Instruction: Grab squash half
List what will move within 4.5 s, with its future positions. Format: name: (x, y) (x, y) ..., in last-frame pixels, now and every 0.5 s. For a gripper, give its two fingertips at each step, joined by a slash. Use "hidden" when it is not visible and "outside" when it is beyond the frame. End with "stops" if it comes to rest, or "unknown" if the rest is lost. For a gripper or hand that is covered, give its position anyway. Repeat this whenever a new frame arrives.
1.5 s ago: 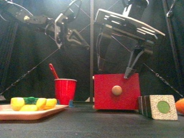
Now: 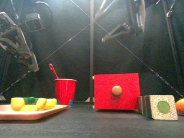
left gripper: (29, 57)/(37, 71) (37, 69)/(45, 80) (35, 79)/(43, 85) (53, 64)/(58, 68) (53, 75)/(51, 79) (50, 91)/(45, 92) (46, 101)/(41, 100) (45, 104)/(40, 103) (45, 108)/(40, 105) (43, 108)/(41, 106)
right gripper: (95, 22)/(103, 41) (116, 1)/(117, 2) outside (127, 4)/(129, 6) (127, 7)/(129, 9) (127, 9)/(128, 10) (126, 10)/(128, 12) (126, 12)/(127, 13) (126, 15)/(127, 16) (126, 16)/(128, 17)

